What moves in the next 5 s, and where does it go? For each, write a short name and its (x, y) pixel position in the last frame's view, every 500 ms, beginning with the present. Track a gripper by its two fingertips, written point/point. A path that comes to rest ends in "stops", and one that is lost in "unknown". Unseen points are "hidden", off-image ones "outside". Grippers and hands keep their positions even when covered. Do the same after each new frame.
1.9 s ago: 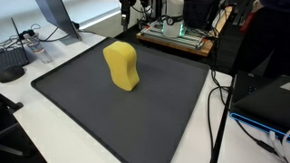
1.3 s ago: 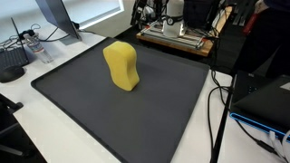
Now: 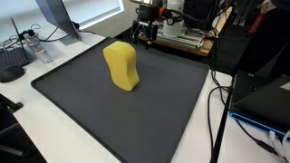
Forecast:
gripper: (135, 44)/(146, 49) (156, 32)/(176, 39) outside/(198, 8) outside/(191, 8) outside/(177, 7) (139, 6)/(165, 20) (137, 7)/(161, 19) (136, 7)/(161, 19) (140, 16)/(162, 24) (139, 42)/(155, 39) (134, 54)/(149, 45)

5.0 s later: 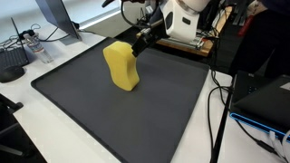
gripper: (134, 54)/(149, 45) (130, 55)/(145, 46) (126, 61)/(141, 51) (122, 64)/(136, 53) (118, 63)/(132, 53) (121, 61)/(128, 55) (123, 59)/(125, 57) (123, 59)/(125, 57) (123, 60)/(126, 57) (121, 62)/(131, 53) (123, 63)/(135, 51)

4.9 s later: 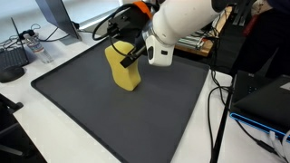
gripper: (122, 63)/(135, 51) (130, 60)/(143, 47) (133, 53)/(148, 42) (132, 36)/(153, 30) (111, 19)/(141, 20) (110, 18)/(142, 20) (112, 28)/(146, 25) (121, 43)/(152, 38) (127, 46)/(157, 43) (132, 43)/(162, 46) (140, 33)/(166, 40)

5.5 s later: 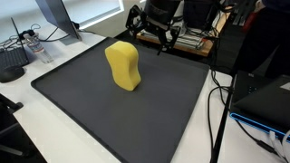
gripper: (133, 41)/(156, 53) (136, 41)/(157, 52) (135, 43)/(155, 55) (133, 42)/(151, 55) (127, 40)/(144, 52) (124, 41)/(140, 50) (128, 40)/(145, 46) (127, 25)/(146, 31) (131, 25)/(149, 24) (130, 34)/(143, 32) (128, 37)/(136, 36)

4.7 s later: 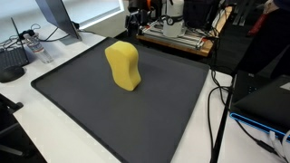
gripper: (130, 37)/(140, 36) (128, 37)/(136, 36) (117, 31)/(126, 30) (108, 25)/(120, 22) (105, 29)/(119, 28) (104, 35)/(121, 35) (106, 43)/(124, 43) (106, 44)/(125, 44) (112, 48)/(122, 48) (119, 50)/(120, 50) (119, 50)/(120, 50)

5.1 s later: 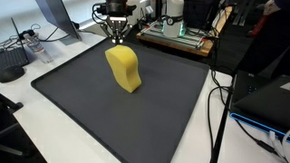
gripper: (119, 50)/(120, 50) (119, 50)/(120, 50) (117, 50)/(118, 50) (116, 50)/(117, 50) (116, 50)/(118, 50) (111, 49)/(124, 49) (109, 44)/(129, 45) (110, 39)/(130, 40) (114, 27)/(133, 26) (111, 13)/(128, 10) (106, 3)/outside

